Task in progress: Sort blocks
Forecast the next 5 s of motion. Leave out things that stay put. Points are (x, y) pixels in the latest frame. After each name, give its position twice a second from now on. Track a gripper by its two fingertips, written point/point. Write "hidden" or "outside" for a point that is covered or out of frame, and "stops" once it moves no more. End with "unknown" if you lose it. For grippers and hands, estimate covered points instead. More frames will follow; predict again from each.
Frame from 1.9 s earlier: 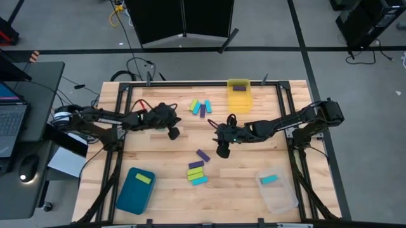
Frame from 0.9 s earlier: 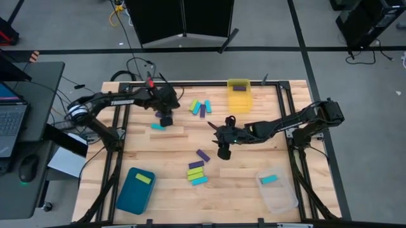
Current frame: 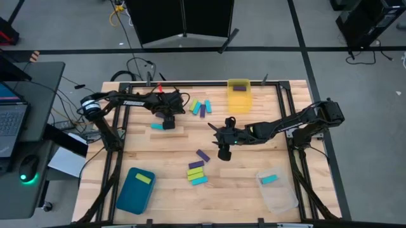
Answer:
purple block: hidden (169, 111) hidden (169, 111) hidden hidden hidden (176, 111) (186, 117) (192, 123) (201, 123)
robot's left gripper: (172, 111)/(172, 118) (173, 110)/(173, 114) (175, 111)/(175, 111) (171, 100)/(172, 103) (168, 99)/(170, 104) (167, 102)/(169, 107) (169, 106)/(170, 109) (172, 109)/(173, 112) (184, 119)/(184, 122) (188, 124)/(189, 128) (198, 124)/(199, 127)
robot's right gripper: (213, 143)/(214, 136) (212, 143)/(214, 136) (213, 143)/(214, 136) (213, 144)/(214, 137) (213, 144)/(214, 137) (213, 144)/(214, 137) (217, 144)/(218, 137) (220, 144)/(221, 138) (222, 143)/(223, 137) (217, 143)/(218, 137) (211, 135)/(214, 130)

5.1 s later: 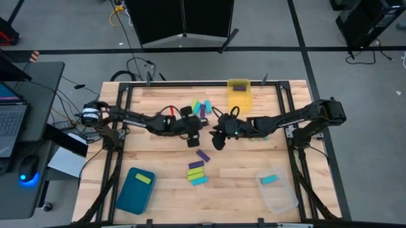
purple block: (203, 123) (206, 124) (208, 127) (210, 127) (214, 126) (218, 124) hidden hidden hidden hidden (258, 100)
robot's right gripper: (209, 132)/(213, 128) (208, 128)/(211, 124) (211, 127)/(215, 123) (208, 128)/(211, 124) (209, 128)/(211, 127) (226, 102)/(228, 100) (234, 86)/(237, 86) (233, 88)/(235, 87) (234, 89)/(236, 89) (234, 91)/(239, 90) (237, 87)/(243, 85)

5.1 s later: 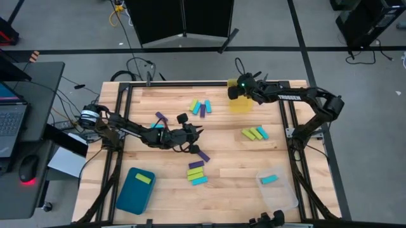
purple block: (258, 100) hidden hidden hidden (236, 94) stops
robot's left gripper: (202, 126)/(203, 129) (202, 126)/(203, 129) (202, 126)/(203, 129) (202, 126)/(203, 129) (205, 133)/(205, 134) (210, 138)/(210, 139) (203, 135)/(203, 135) stops
robot's right gripper: (238, 86)/(241, 86) (237, 86)/(237, 86) (242, 88)/(242, 87) (236, 94)/(236, 94) (240, 111)/(240, 111) (241, 130)/(241, 130) (240, 132)/(240, 132) (242, 136)/(244, 133) (243, 134)/(247, 128) (242, 136)/(245, 131) (227, 130)/(228, 127)

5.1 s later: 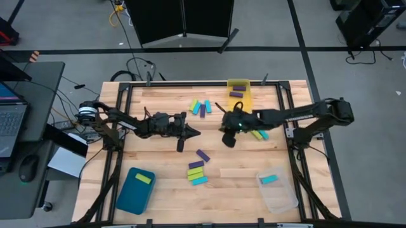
lime green block: hidden hidden (204, 136) (204, 135) (205, 135) (198, 142) (178, 155) hidden hidden hidden hidden
robot's left gripper: (200, 134)/(200, 134) (205, 138)/(204, 144) (209, 135)/(208, 143) (209, 136)/(208, 141) (209, 135)/(208, 140) (206, 139)/(205, 144) (179, 153)/(178, 157) (151, 166)/(150, 171) (146, 172)/(145, 176) (140, 180)/(139, 184) (140, 180)/(138, 185)
robot's right gripper: (218, 130)/(220, 127) (205, 138)/(205, 133) (204, 140)/(204, 135) (204, 139)/(204, 134) (204, 140)/(205, 130) (219, 127)/(222, 118) (221, 124)/(221, 124) stops

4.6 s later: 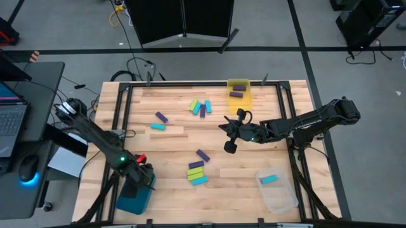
robot's left gripper: (140, 180)/(138, 185) (140, 179)/(138, 186) (141, 179)/(140, 185) (156, 172)/(156, 172) (176, 160)/(176, 160) (186, 140)/(186, 141) (184, 127)/(184, 128) (187, 125)/(187, 126) (190, 122)/(190, 122) (187, 120)/(187, 120) (185, 120)/(185, 120)
robot's right gripper: (219, 127)/(219, 126) (219, 126)/(219, 125) (219, 126)/(219, 125) (219, 126)/(219, 126) (218, 128)/(219, 127) (218, 126)/(218, 125) (213, 128)/(213, 127) (215, 127)/(215, 126) (214, 124)/(214, 123) (211, 121)/(213, 118) (208, 120)/(211, 116)

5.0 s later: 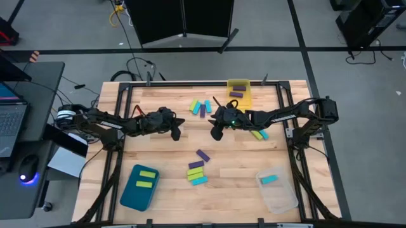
robot's right gripper: (208, 120)/(211, 116) (206, 116)/(208, 113) (207, 112)/(212, 107) (210, 107)/(216, 102) (207, 106)/(213, 101) (205, 112)/(211, 106) (206, 110)/(213, 105) (206, 111)/(212, 106) (208, 111)/(211, 109) (206, 110)/(209, 107) (215, 119)/(217, 115)

